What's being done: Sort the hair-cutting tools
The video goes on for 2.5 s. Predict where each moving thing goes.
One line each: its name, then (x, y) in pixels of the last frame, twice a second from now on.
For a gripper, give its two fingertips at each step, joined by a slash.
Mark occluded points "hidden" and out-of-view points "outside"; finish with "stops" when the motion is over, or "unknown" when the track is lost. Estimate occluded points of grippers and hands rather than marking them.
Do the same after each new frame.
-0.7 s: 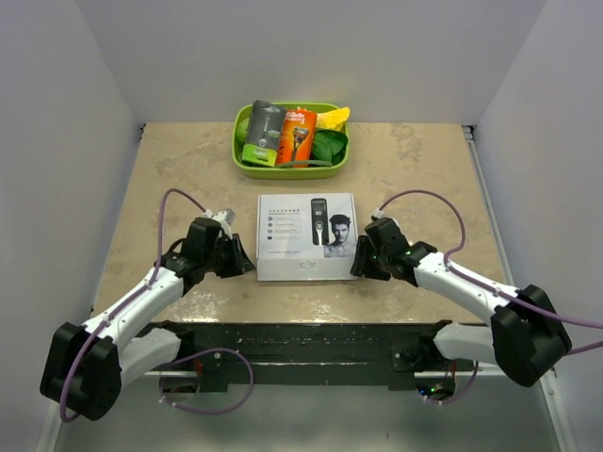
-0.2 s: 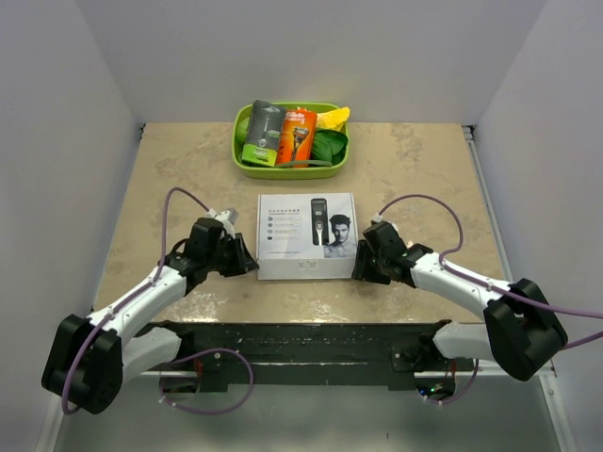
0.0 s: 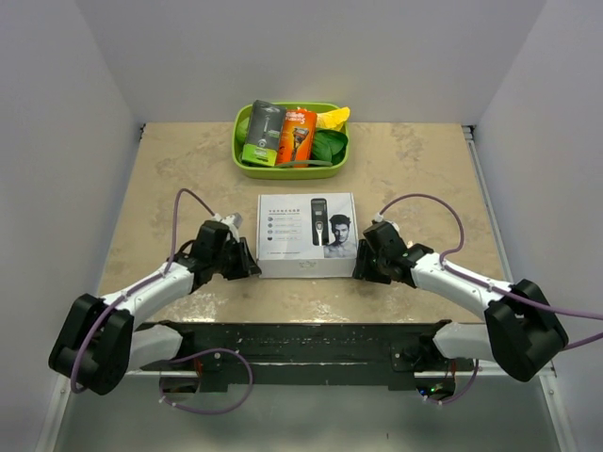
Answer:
white hair clipper box: (307, 235) (307, 228) (307, 221) (306, 212) stops
robot's left gripper: (255, 271)/(260, 271) (257, 260)/(262, 259) (257, 255)/(261, 254) (257, 247)/(262, 246) (255, 243)/(259, 242) (243, 235)/(262, 230)
robot's right gripper: (354, 274)/(368, 277) (353, 269)/(368, 272) (342, 259)/(356, 263) (342, 243)/(355, 246) (339, 237)/(352, 241) (340, 241)/(366, 247)

